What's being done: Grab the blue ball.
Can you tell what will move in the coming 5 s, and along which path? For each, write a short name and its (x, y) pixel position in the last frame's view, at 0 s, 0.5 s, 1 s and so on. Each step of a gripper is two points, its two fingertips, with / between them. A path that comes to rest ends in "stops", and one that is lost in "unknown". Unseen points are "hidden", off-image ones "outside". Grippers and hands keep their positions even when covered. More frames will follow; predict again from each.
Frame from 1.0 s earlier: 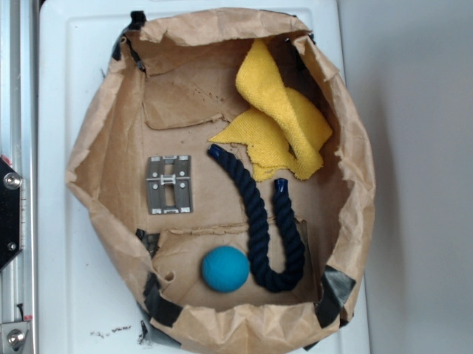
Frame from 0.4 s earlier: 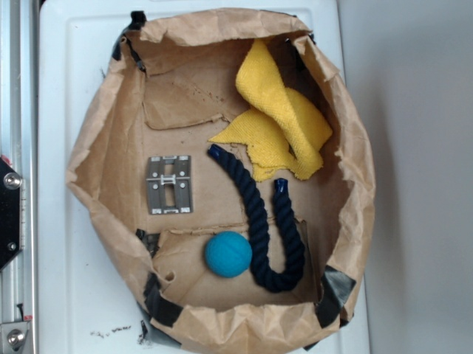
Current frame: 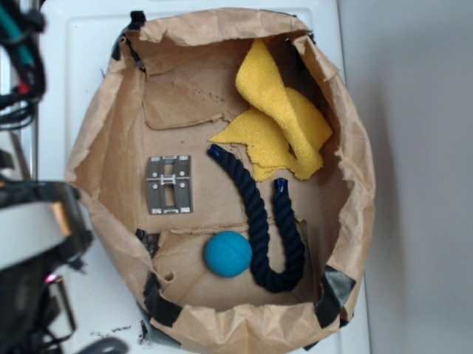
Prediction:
black robot gripper: (11, 195)/(11, 310) (102, 161)/(102, 267) (177, 136)/(177, 233) (210, 173)/(209, 265) (213, 208)/(208, 296) (206, 209)/(201, 296) (200, 205)/(195, 301) (197, 203)/(193, 302) (198, 204)/(194, 301) (209, 209)/(202, 300) (220, 214)/(210, 299)

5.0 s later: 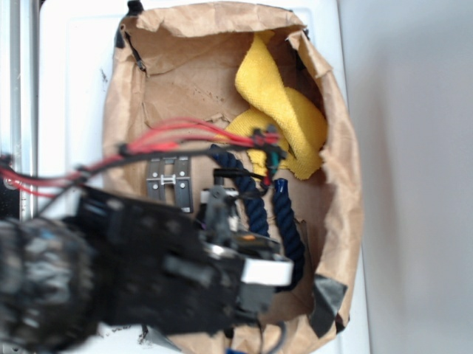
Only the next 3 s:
blue ball: hidden hidden hidden hidden hidden (193, 160) (185, 136)
black robot gripper: (220, 214)/(210, 299) (229, 227)/(217, 294) (236, 240)/(225, 286) (225, 235)/(215, 281) (213, 198)/(207, 240) (206, 134)/(207, 166) (200, 115)/(201, 142)

